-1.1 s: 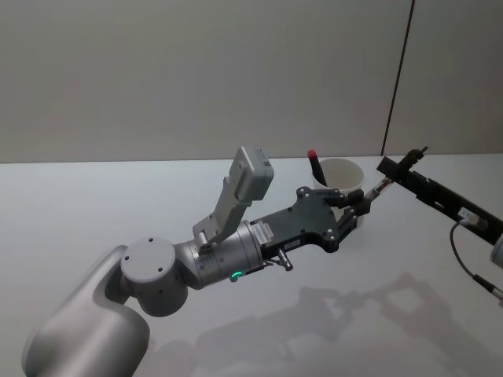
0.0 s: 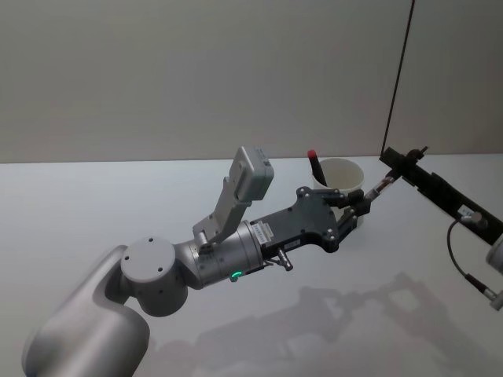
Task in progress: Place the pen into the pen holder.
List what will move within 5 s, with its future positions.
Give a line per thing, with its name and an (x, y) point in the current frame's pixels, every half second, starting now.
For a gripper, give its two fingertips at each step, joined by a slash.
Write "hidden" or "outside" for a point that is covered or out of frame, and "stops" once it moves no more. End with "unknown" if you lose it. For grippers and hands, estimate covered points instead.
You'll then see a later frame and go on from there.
black pen: (382, 186) (382, 186) (382, 186) (382, 186) (382, 184) (383, 182) (387, 179) (397, 164) (400, 142) (396, 124) (386, 115)
robot's left gripper: (361, 201)/(365, 208) (361, 201)/(365, 208) (361, 201)/(365, 208) (361, 201)/(365, 208) (361, 201)/(365, 207) (358, 193)/(374, 215) (351, 185)/(380, 224) stops
robot's right gripper: (385, 156)/(408, 172) (385, 156)/(407, 172) (385, 158)/(406, 173) (390, 160)/(399, 168) (397, 159)/(400, 161) (399, 156)/(401, 159) (399, 154)/(403, 156) (408, 140)/(412, 141) (411, 115)/(416, 115) (402, 100)/(407, 99) (387, 93)/(392, 91)

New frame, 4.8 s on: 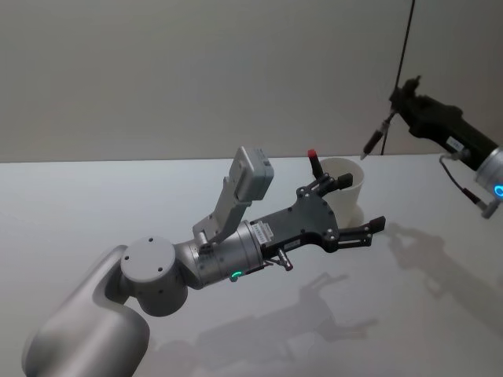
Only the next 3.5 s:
black pen: (391, 118) (379, 110) (368, 112) (360, 121) (353, 129) hidden hidden hidden
robot's right gripper: (393, 95)/(398, 93) (380, 89)/(385, 88) (370, 90)/(374, 89) (357, 101)/(362, 100) (351, 110)/(355, 108) (345, 119)/(355, 115) (338, 126)/(361, 117) (336, 129)/(365, 117)

